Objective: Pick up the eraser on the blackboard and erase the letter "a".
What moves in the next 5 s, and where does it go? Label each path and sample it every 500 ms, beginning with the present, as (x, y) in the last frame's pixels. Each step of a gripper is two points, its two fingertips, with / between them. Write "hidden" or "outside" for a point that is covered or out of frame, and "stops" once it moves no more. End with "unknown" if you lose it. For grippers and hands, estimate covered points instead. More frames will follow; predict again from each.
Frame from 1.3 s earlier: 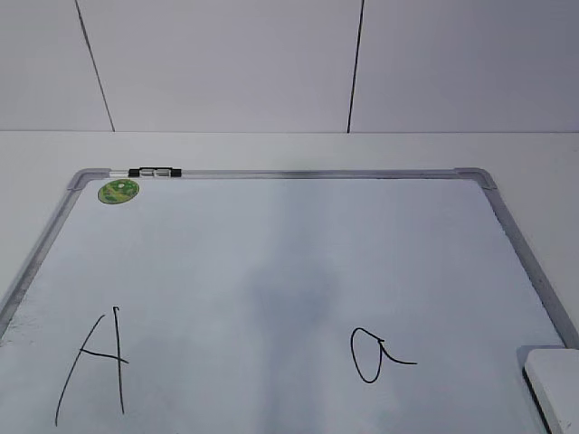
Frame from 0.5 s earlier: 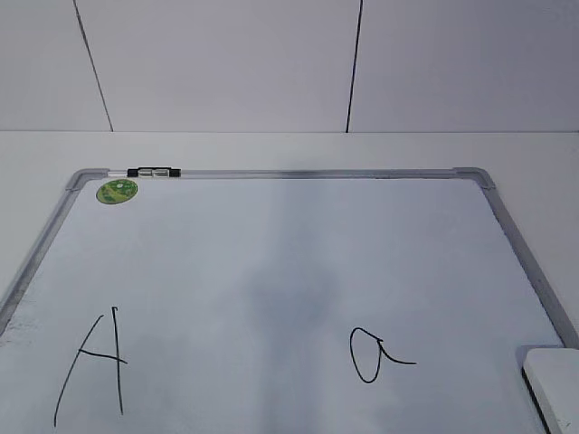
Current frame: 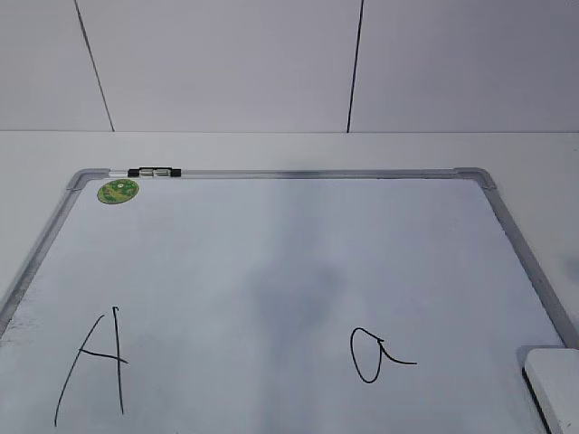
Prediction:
left gripper: outside outside outside outside outside (3, 258)/(0, 257) (12, 270)/(2, 268) (19, 280)/(4, 278) (22, 281)/(4, 279) (25, 281)/(3, 280) (25, 282)/(8, 280)

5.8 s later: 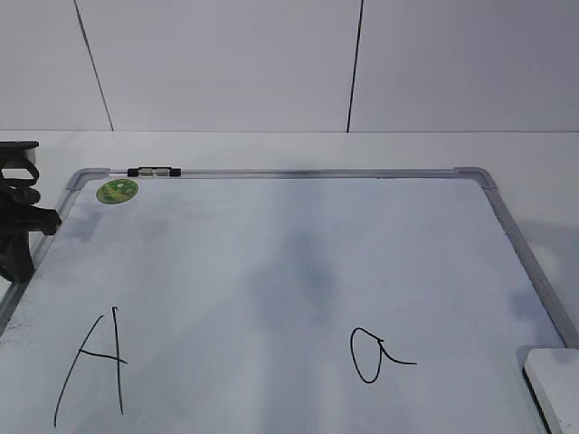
white eraser: (577, 411) (577, 411) (577, 411) (577, 411) (577, 411) (577, 411) (577, 411) (577, 411) (568, 388) (557, 360) (543, 337)
right gripper: outside outside outside outside (549, 419)/(577, 409) (550, 431)/(577, 425) (552, 432)/(577, 431) (553, 432)/(577, 432) (541, 407)/(577, 402) (527, 376)/(577, 368) (509, 350)/(575, 339)

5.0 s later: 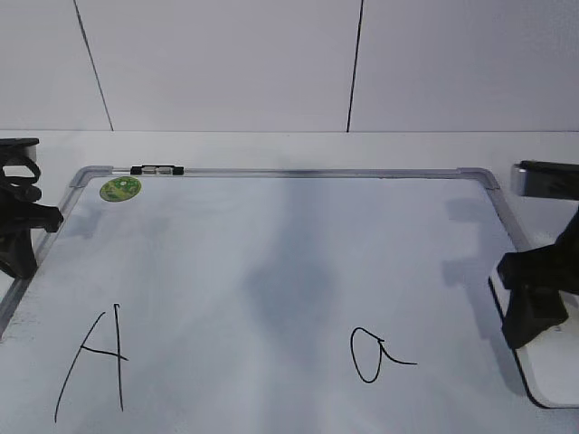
white eraser: (547, 335) (493, 356) (490, 346) (445, 347) (366, 352) (342, 350) (390, 299) (409, 289) (362, 313) (313, 334) (397, 277)
right gripper: (514, 348)/(577, 337) (459, 372)/(536, 359) (456, 365)/(531, 350) (413, 367)/(484, 344) (336, 373)/(401, 339) (313, 372)/(376, 336) (360, 314)/(424, 294) (379, 302)/(443, 283) (332, 329)/(396, 303) (283, 353)/(347, 322) (369, 288)/(432, 276)

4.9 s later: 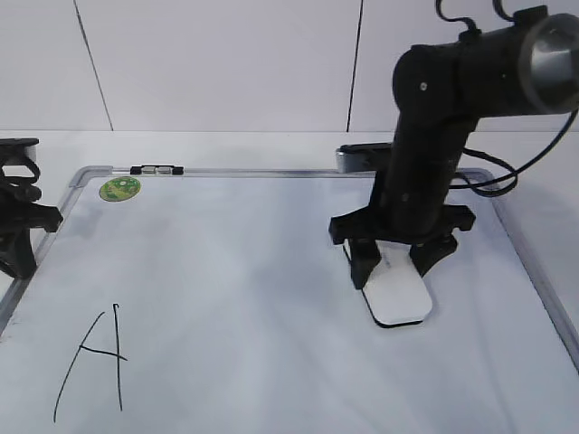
white eraser: (387, 277) (451, 278) (530, 272) (527, 263) (517, 275) stops
left gripper: (26, 278)/(15, 277) (26, 278)/(15, 277) (26, 278)/(15, 277) (26, 278)/(15, 277) (26, 278)/(15, 277) (26, 278)/(15, 277) (26, 279)/(13, 277) (26, 279)/(10, 278) (25, 281)/(1, 275) (14, 263)/(0, 261) outside
right gripper: (359, 288)/(422, 276) (421, 285)/(489, 277) (499, 278)/(572, 275) (497, 271)/(567, 267) (489, 285)/(557, 280) (489, 291)/(559, 287) (491, 264)/(559, 263) (493, 235)/(559, 237) (518, 178)/(577, 183) (556, 176)/(577, 181) outside

